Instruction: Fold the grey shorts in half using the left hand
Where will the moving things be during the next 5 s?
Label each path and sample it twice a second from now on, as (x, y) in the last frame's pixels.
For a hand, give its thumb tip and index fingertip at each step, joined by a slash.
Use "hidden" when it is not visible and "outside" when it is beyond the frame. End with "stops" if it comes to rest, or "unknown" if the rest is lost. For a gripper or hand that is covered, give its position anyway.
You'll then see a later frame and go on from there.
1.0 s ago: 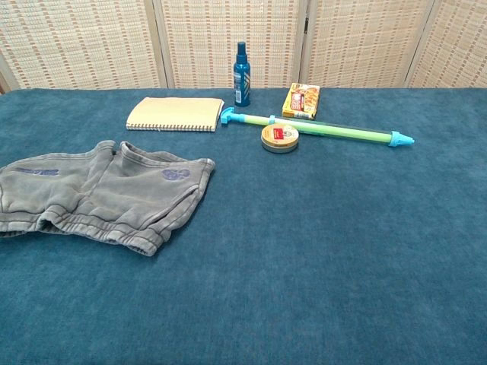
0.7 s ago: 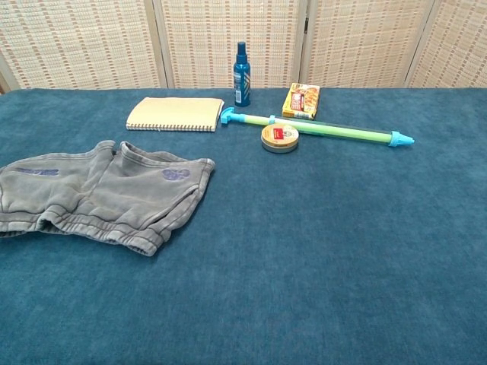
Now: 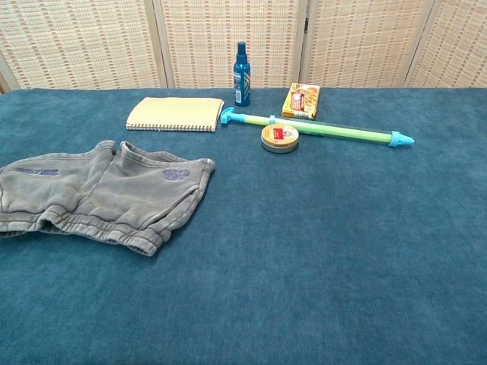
grey shorts: (103, 195) (103, 195) (103, 195) (103, 195) (104, 194) (105, 193) (107, 191) (113, 191) (129, 194) (138, 194) (140, 193)
left robot hand: outside outside outside (0, 190)/(7, 182) (0, 184)/(1, 175) (0, 179)/(2, 172) (5, 172)/(7, 163) (34, 168)/(30, 154) (88, 172)/(85, 158) (124, 182)/(119, 166) (143, 191)/(137, 170)

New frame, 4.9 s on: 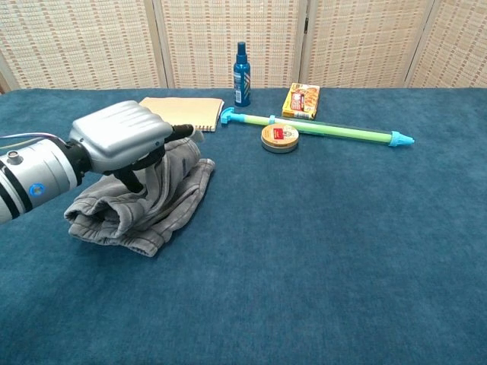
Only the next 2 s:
left robot hand: (140, 191)/(134, 170) (153, 192)/(148, 170) (161, 198)/(154, 177) (116, 170)/(112, 150) outside

